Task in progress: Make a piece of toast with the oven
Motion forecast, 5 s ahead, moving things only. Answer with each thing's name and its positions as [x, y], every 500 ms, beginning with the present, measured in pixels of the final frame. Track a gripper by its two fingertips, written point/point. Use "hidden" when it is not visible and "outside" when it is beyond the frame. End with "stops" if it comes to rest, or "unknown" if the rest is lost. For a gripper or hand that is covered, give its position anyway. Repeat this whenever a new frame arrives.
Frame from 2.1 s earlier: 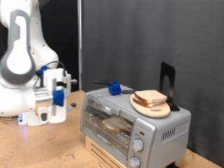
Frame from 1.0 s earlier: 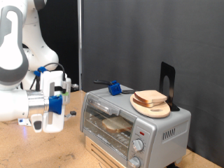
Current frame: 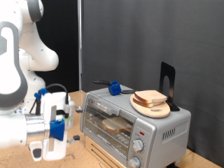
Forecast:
gripper: [79, 134]/[81, 114] [86, 153]/[88, 132] [84, 151]/[88, 131] [93, 157]/[99, 140] [95, 161]/[101, 144] outside/[110, 154] outside/[107, 164] outside/[109, 165] outside/[121, 161] outside/[134, 158] outside/[134, 158]

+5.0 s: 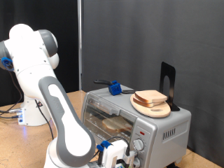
gripper: outside/[134, 158] outside/[134, 157] outside/[134, 158] outside/[119, 159] outside/[115, 159] outside/[118, 157] outside/[124, 155] outside/[128, 152] outside/[134, 151] outside/[135, 151] [133, 166]/[135, 158]

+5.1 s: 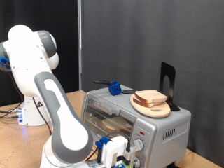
gripper: [133, 167]/[134, 160] [133, 165]/[133, 165] [133, 165]/[133, 165] outside/[131, 161] outside/[131, 160] outside/[134, 154] outside/[135, 153] outside/[136, 153] outside/[137, 153] outside/[137, 155] [137, 166]/[137, 165]

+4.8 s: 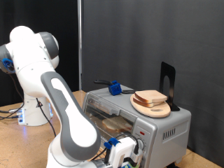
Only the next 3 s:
gripper: [136, 166]/[138, 161] [137, 166]/[137, 166] [136, 166]/[136, 166] [135, 167]/[135, 167] [133, 165]/[133, 165] [130, 167]/[132, 165] outside/[132, 161]

